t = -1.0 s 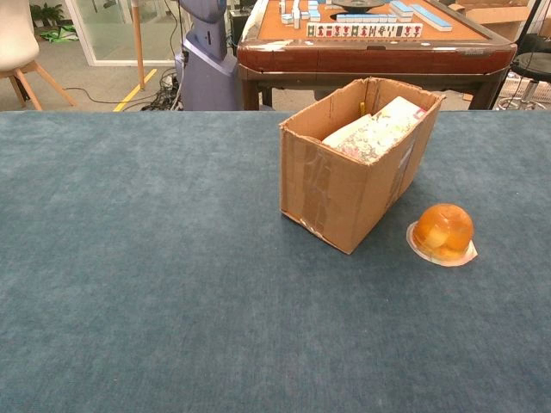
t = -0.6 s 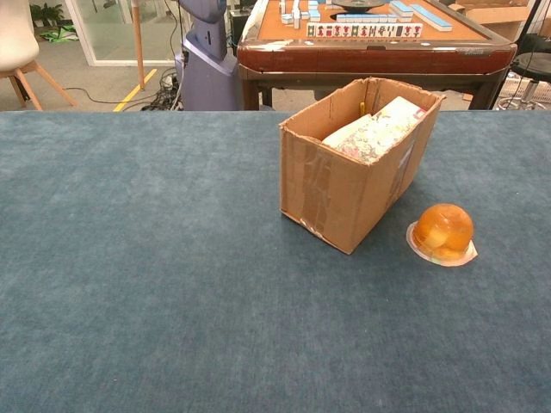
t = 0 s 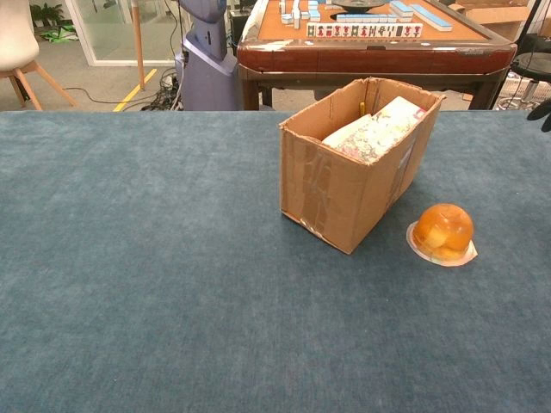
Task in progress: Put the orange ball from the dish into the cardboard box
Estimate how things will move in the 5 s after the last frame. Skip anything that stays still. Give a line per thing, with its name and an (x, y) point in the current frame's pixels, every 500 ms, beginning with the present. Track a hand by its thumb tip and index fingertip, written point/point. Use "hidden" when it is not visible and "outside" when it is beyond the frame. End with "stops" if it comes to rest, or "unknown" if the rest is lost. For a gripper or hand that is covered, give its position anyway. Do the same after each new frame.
orange jelly cup: (442, 235) (442, 235) (442, 235) (442, 235) (441, 234) (443, 218) (435, 116) (390, 68) (348, 118) (338, 132) (337, 132)
five-fingered robot hand: (549, 182)/(528, 118) (503, 219)/(461, 162) (474, 242)/(432, 192) (460, 253)/(422, 211) (456, 254)/(423, 213) (458, 239)/(427, 193) (448, 147)/(418, 85) (400, 99)/(376, 40) (380, 113)/(342, 29) (466, 106)/(426, 11) outside

